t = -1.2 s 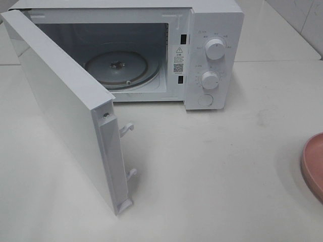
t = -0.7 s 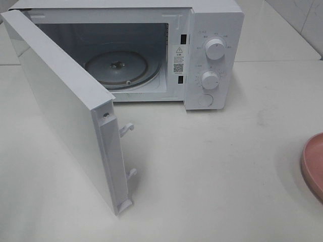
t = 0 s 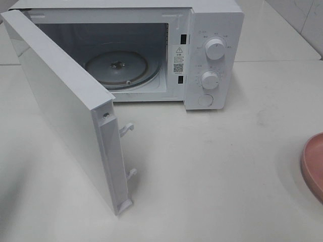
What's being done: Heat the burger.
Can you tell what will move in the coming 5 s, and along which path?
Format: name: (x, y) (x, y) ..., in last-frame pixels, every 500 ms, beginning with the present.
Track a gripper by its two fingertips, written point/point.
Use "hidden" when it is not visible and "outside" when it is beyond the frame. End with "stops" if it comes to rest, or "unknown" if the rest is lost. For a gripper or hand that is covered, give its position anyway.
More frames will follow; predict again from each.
white microwave door: (72, 107) (72, 107) (73, 106) (83, 96) (100, 77) (102, 68) (102, 62) stops
black robot gripper: outside outside outside (56, 73)/(63, 100) (94, 64)/(110, 86) (122, 49)/(144, 67) (149, 46)/(173, 60) (152, 69)/(175, 80) (148, 101)/(168, 108) (129, 127)/(151, 132) (18, 108)/(70, 125)

